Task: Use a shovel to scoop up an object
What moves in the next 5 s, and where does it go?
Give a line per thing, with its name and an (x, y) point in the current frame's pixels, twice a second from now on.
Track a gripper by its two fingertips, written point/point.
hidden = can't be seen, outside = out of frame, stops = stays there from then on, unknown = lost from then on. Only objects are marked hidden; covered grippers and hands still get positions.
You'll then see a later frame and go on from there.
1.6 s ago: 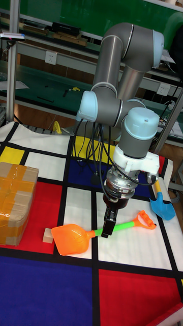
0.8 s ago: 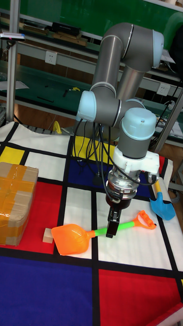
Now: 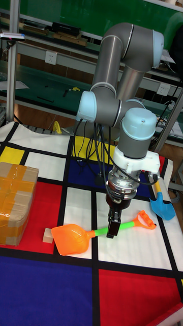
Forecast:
orange shovel with green shaft: (102, 232) (102, 232) (102, 232) (102, 232) (102, 232) (102, 232) (102, 232) (102, 231) (102, 230) (103, 224) (105, 221)
black two-finger gripper: (110, 237)/(111, 222) (110, 238)/(109, 222) (110, 239)/(108, 222) (111, 239)/(108, 223) (113, 239)/(110, 222) (116, 239)/(112, 222) (117, 238)/(112, 223) (115, 235)/(112, 225) (113, 233)/(112, 227) (113, 229)/(113, 224) (115, 228)/(114, 223)

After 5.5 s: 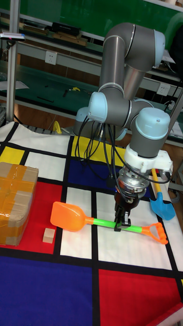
orange shovel with green shaft: (108, 223) (105, 223) (110, 223) (114, 223) (119, 222) (123, 221) (127, 220) (129, 224) (131, 228) (133, 231) (134, 231)
black two-finger gripper: (117, 231)/(117, 225) (114, 231)/(115, 226) (119, 231)/(119, 226) (123, 231)/(124, 226) (128, 231)/(128, 225) (132, 230)/(133, 224) (137, 229)/(138, 223) (140, 233)/(140, 227) (142, 236)/(142, 230) (144, 240)/(144, 234) (145, 240)/(146, 234)

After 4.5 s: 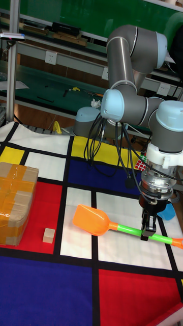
orange shovel with green shaft: (133, 231) (134, 231) (135, 232) (134, 230) (132, 227) (132, 226) (136, 228) (138, 229) (139, 230) (136, 232) (133, 234)
black two-finger gripper: (144, 240)/(144, 234) (145, 240)/(146, 234) (147, 240)/(147, 234) (145, 238)/(145, 232) (143, 236)/(143, 230) (143, 234)/(143, 228) (149, 236)/(149, 230) (152, 237)/(152, 231) (153, 237)/(153, 231) (151, 238)/(150, 233) (147, 240)/(146, 234)

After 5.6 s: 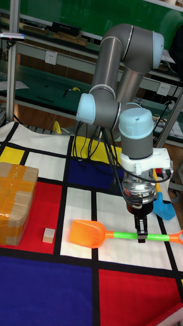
orange shovel with green shaft: (128, 236) (125, 234) (122, 233) (120, 231) (120, 232) (120, 233) (121, 233) (121, 234) (118, 235) (114, 237) (111, 239)
small wooden cube: (49, 235) (49, 235) (49, 235) (49, 235) (49, 235) (49, 235) (49, 235) (49, 235) (47, 235) (45, 234) (42, 233)
black two-finger gripper: (142, 242)/(141, 236) (137, 240)/(137, 234) (133, 239)/(132, 233) (128, 237)/(128, 231) (129, 238)/(128, 232) (129, 238)/(129, 232) (130, 238)/(129, 233) (131, 239)/(130, 233) (128, 241)/(127, 235) (123, 243)/(123, 237) (119, 246)/(119, 240)

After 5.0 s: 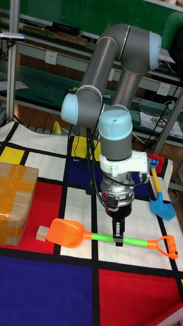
orange shovel with green shaft: (111, 239) (110, 239) (111, 241) (112, 242) (113, 244) (112, 242) (111, 241) (110, 240) (108, 240) (107, 240) (105, 240)
small wooden cube: (42, 233) (41, 233) (41, 233) (41, 233) (41, 233) (41, 233) (41, 233) (41, 233) (40, 233) (39, 232) (38, 232)
black two-finger gripper: (119, 246)/(119, 240) (118, 246)/(118, 241) (120, 248)/(120, 242) (121, 249)/(121, 243) (122, 250)/(122, 244) (121, 249)/(121, 243) (120, 248)/(120, 242) (118, 246)/(118, 241) (117, 246)/(116, 240) (115, 246)/(115, 241) (114, 247)/(114, 241)

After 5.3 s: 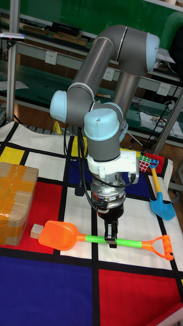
orange shovel with green shaft: (105, 240) (106, 241) (107, 242) (108, 242) (112, 238) (115, 233) (116, 231) (117, 231) (117, 230) (113, 231) (108, 231)
black two-finger gripper: (113, 247)/(114, 242) (114, 248)/(114, 242) (115, 249)/(115, 243) (116, 249)/(116, 243) (121, 244)/(121, 238) (124, 239)/(124, 234) (125, 237)/(124, 231) (125, 236)/(125, 231) (126, 236)/(126, 231) (122, 236)/(121, 231) (116, 237)/(115, 231)

